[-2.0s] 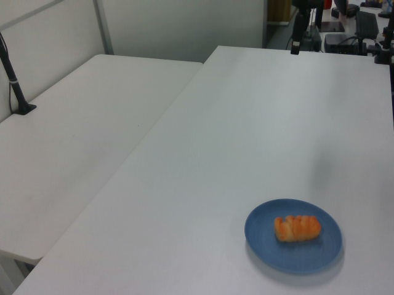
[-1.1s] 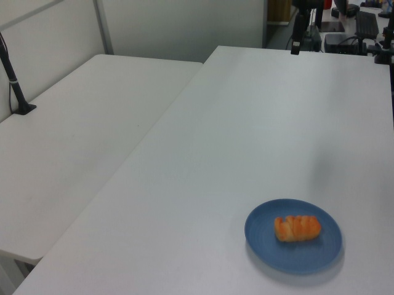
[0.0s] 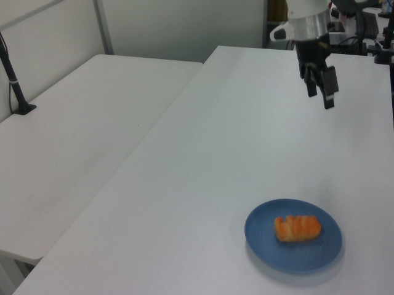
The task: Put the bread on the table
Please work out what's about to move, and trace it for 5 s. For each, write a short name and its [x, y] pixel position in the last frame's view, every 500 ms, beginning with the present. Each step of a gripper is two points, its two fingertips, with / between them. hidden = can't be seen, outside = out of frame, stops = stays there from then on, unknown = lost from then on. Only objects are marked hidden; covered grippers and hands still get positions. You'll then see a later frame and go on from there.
golden bread roll: [297, 229] [297, 229] [297, 229] [297, 229] [297, 229] [297, 229] [298, 229] [293, 201] [287, 149] [294, 82] [306, 56]
gripper: [313, 96]/[327, 106] [314, 127]/[331, 141] [301, 170]/[313, 189] [297, 197]/[307, 220] [293, 210]/[303, 235] [295, 219]/[303, 239] [298, 227]/[302, 236] [293, 204]/[296, 213] [287, 153]/[288, 160] [295, 81]/[296, 86] [306, 53]/[307, 57]

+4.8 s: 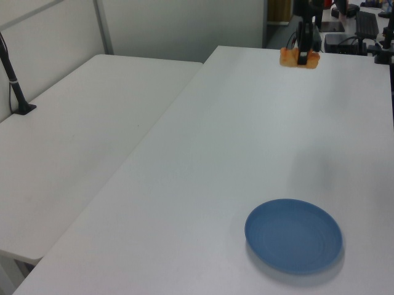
golden bread roll: [300, 58] [317, 51] [327, 56] [330, 69] [331, 78] [331, 81] stops
gripper: [301, 61]/[302, 65] [320, 46]/[321, 49] [328, 57]/[329, 60] [331, 70]/[332, 74] [332, 79]/[333, 83] [333, 76]/[334, 85] [332, 72]/[333, 83] [337, 46]/[329, 54] [322, 28]/[307, 33] [321, 19]/[305, 23] [318, 26]/[306, 32]

